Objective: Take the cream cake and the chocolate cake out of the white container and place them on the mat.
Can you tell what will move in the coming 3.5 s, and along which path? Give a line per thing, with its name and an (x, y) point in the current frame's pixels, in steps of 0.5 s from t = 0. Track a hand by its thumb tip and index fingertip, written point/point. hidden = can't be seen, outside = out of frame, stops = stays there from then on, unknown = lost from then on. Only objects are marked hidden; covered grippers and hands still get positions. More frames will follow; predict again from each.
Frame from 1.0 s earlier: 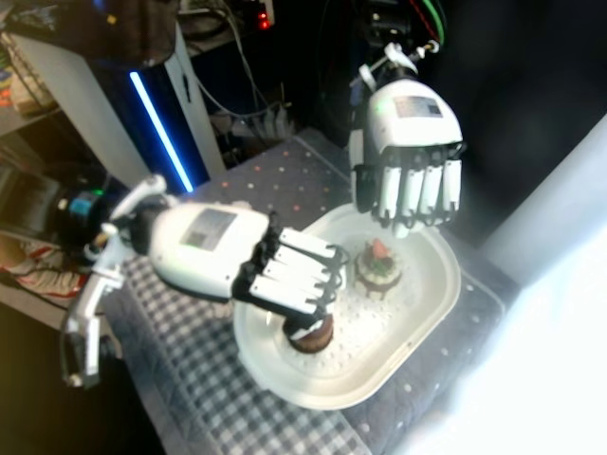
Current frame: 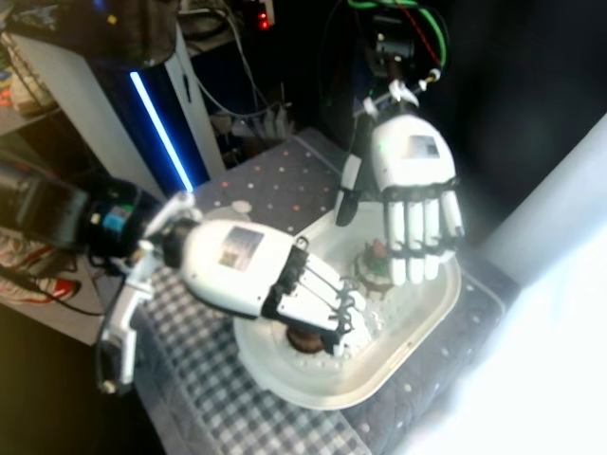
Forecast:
chocolate cake: (308, 328) (308, 328) (308, 328) (304, 331) (294, 315) (279, 275) (239, 240) (220, 223)
cream cake with strawberry: (377, 268) (377, 268) (378, 267) (380, 260) (377, 243) (366, 209) (322, 184) (284, 174)
left robot hand: (290, 298)/(362, 302) (294, 302)/(367, 318) (298, 308)/(349, 321) (293, 312)/(324, 321) (280, 298)/(315, 303) (258, 257)/(300, 256) (217, 227)/(251, 223) (202, 215)/(231, 209)
right robot hand: (341, 223)/(398, 282) (343, 235)/(394, 295) (350, 247)/(393, 297) (365, 256)/(394, 277) (363, 239)/(394, 259) (351, 206)/(382, 226) (308, 177)/(325, 196) (273, 169)/(287, 186)

